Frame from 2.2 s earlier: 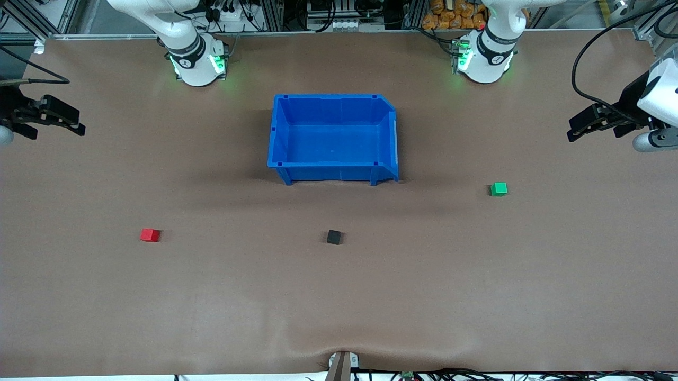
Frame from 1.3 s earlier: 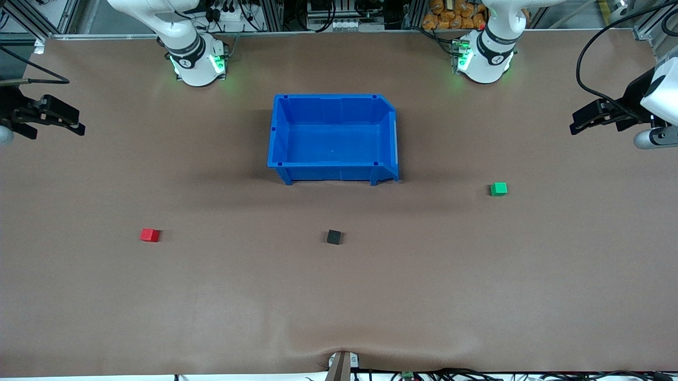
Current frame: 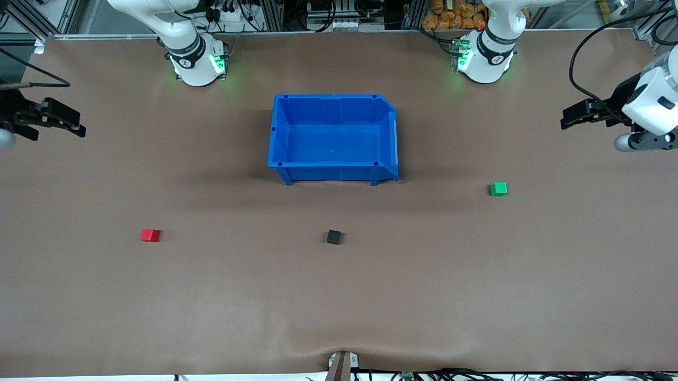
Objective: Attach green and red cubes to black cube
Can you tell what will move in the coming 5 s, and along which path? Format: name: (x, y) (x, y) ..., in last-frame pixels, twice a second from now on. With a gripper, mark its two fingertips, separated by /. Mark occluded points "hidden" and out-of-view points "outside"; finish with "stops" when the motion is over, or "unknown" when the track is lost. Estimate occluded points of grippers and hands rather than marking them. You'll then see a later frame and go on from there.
robot's right gripper: (40, 136)/(83, 133) (58, 138)/(98, 134) (64, 119)/(102, 117) (57, 116)/(95, 115) (41, 128)/(82, 126) (28, 152)/(68, 153) (61, 189)/(96, 191) (76, 216)/(107, 219) (108, 231)/(137, 233) (120, 232)/(148, 234) (130, 233)/(157, 234)

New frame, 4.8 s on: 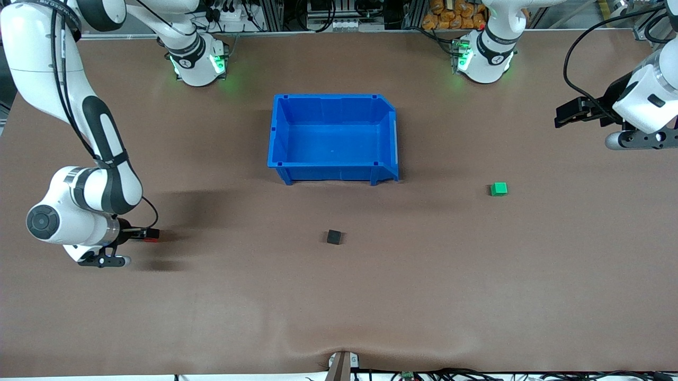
red cube: (150, 235) (149, 237) (147, 239) (145, 241) hidden hidden hidden (288, 230) hidden hidden hidden
robot's left gripper: (561, 128)/(604, 126) (560, 129)/(603, 127) (557, 132)/(599, 131) (547, 150)/(587, 149) (479, 187)/(515, 186) (427, 204)/(460, 202) (463, 215)/(494, 209) (497, 207)/(525, 199) (494, 199)/(521, 192) (492, 196)/(518, 189) (492, 195)/(514, 190)
robot's right gripper: (128, 234)/(155, 235) (132, 232)/(159, 233) (142, 233)/(154, 233) (139, 239)/(151, 236) (158, 260)/(169, 252) (213, 261)/(218, 248) (265, 245)/(264, 233) (286, 235)/(284, 223) (289, 233)/(291, 221) (300, 237)/(302, 225) (307, 240)/(310, 228)

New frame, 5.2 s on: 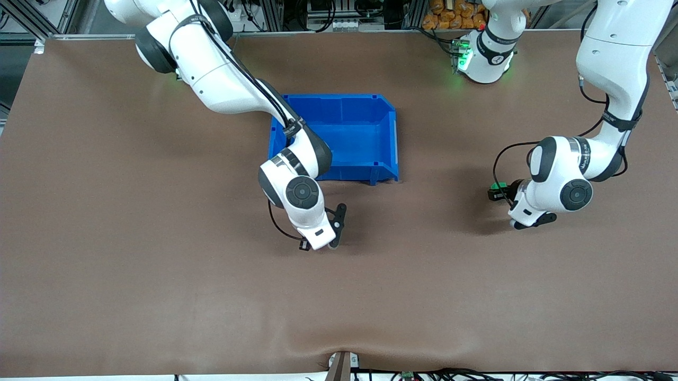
green cube: (499, 188) (500, 189) (501, 193) (499, 200) (497, 208) (490, 214) (473, 219) (456, 224) (443, 228) (440, 230) (427, 234)
robot's left gripper: (493, 195)/(512, 191) (497, 196)/(508, 193) (499, 199)/(510, 197) (502, 204)/(513, 200) (501, 214)/(511, 208) (487, 222)/(495, 214) (459, 233)/(464, 222) (445, 236)/(450, 225) (445, 236)/(450, 225) (444, 239)/(448, 227) (431, 242)/(434, 230)
robot's right gripper: (310, 240)/(312, 229) (313, 241)/(316, 230) (316, 242)/(319, 231) (318, 243)/(321, 228) (309, 246)/(316, 218) (275, 259)/(288, 230) (247, 262)/(270, 235) (188, 277)/(220, 254) (165, 284)/(201, 263) (127, 265)/(170, 249) (48, 229)/(94, 221)

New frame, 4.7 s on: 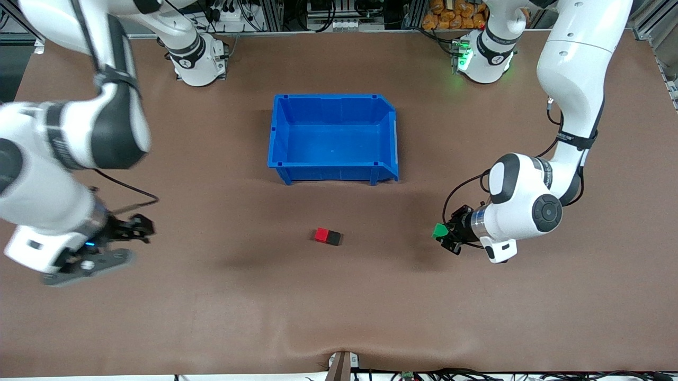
green cube: (440, 231) (421, 236) (403, 241) (385, 246) (374, 248) (368, 249) (359, 249) (352, 248) (348, 246) stops
robot's left gripper: (442, 239)/(446, 228) (426, 244)/(428, 232) (406, 249)/(408, 236) (389, 254)/(390, 242) (375, 256)/(376, 244) (370, 256)/(371, 245) (362, 258)/(363, 246) (348, 254)/(350, 242) stops
robot's right gripper: (101, 254)/(146, 241) (35, 216)/(81, 209) (44, 179)/(86, 176) (54, 161)/(94, 160) (54, 156)/(93, 156) (45, 147)/(85, 150) (46, 141)/(86, 144) (41, 139)/(83, 143) (49, 141)/(91, 143) (44, 140)/(86, 143) (33, 136)/(75, 140)

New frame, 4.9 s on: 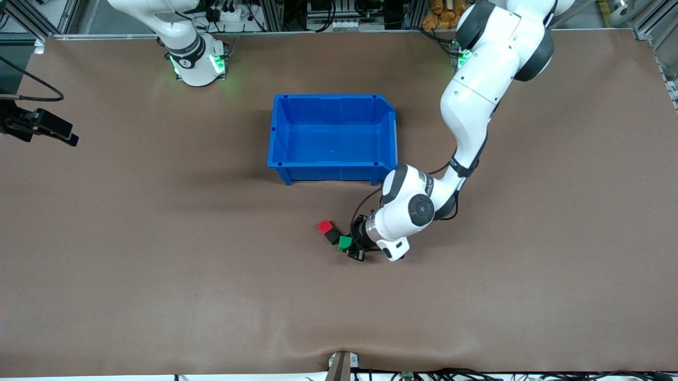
robot's left gripper: (346, 249)/(347, 238) (346, 249)/(347, 237) (346, 248)/(349, 237) (345, 245)/(349, 234) (345, 244)/(349, 234) (344, 240)/(349, 229) (349, 244)/(360, 219) (401, 257)/(415, 228) (454, 259)/(472, 230) (553, 215)/(582, 190) (586, 182)/(624, 167)

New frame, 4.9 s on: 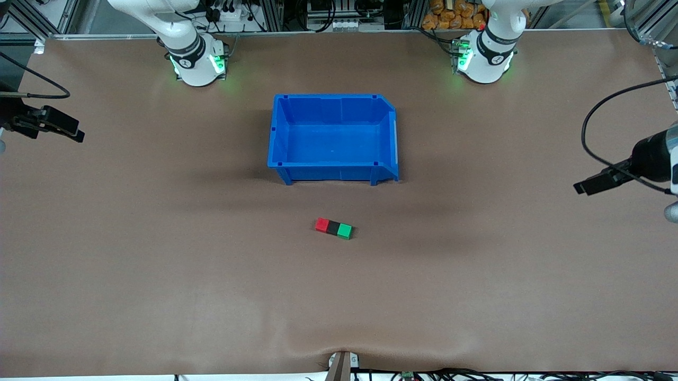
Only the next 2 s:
robot's left gripper: (582, 192)/(618, 174) (582, 144)/(623, 135) (577, 118)/(618, 108) (579, 117)/(621, 108) (580, 116)/(623, 111)

